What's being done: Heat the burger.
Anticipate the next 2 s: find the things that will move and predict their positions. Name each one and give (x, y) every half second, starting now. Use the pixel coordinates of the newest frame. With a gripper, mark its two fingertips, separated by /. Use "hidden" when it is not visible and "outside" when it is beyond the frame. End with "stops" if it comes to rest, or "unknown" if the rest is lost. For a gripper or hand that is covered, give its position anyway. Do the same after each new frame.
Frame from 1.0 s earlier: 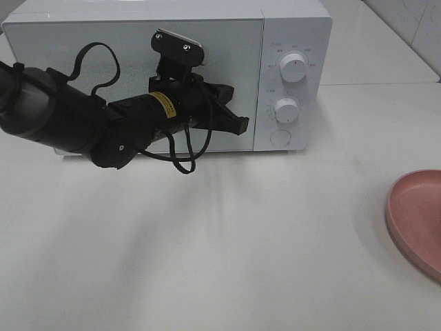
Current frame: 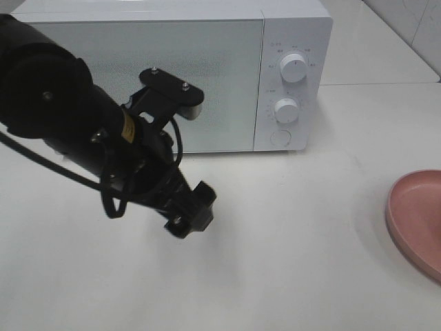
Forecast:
black robot gripper: (205, 227)/(213, 198) (92, 210)/(100, 197) outside outside outside

